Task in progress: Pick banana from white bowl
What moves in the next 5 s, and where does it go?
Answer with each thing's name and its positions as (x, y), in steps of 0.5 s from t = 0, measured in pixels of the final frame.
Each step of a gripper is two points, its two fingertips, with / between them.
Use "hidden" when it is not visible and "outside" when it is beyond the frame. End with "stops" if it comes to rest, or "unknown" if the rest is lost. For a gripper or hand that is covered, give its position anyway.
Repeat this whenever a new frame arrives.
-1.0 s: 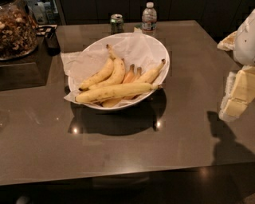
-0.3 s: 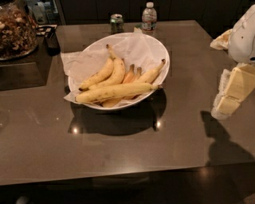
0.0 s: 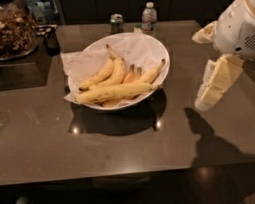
robot gripper: (200, 107)/(194, 39) (176, 94)/(165, 29) (161, 89)/(148, 25) (151, 95)/(141, 34) (141, 100)/(134, 42) (132, 94)/(128, 53) (125, 98)/(121, 62) (119, 103)/(116, 67) (114, 104)/(112, 69) (113, 100)/(111, 79) (112, 98)/(111, 83)

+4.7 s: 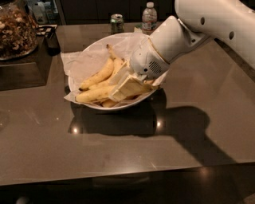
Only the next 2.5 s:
long yellow banana: (116, 92) (116, 92) (119, 86) (124, 78) (135, 79) (143, 81)
robot gripper: (112, 98)/(111, 83) (112, 98)/(110, 83) (115, 92)/(113, 78) (121, 85)/(117, 70) (131, 86)/(127, 69) (139, 88)/(134, 71)

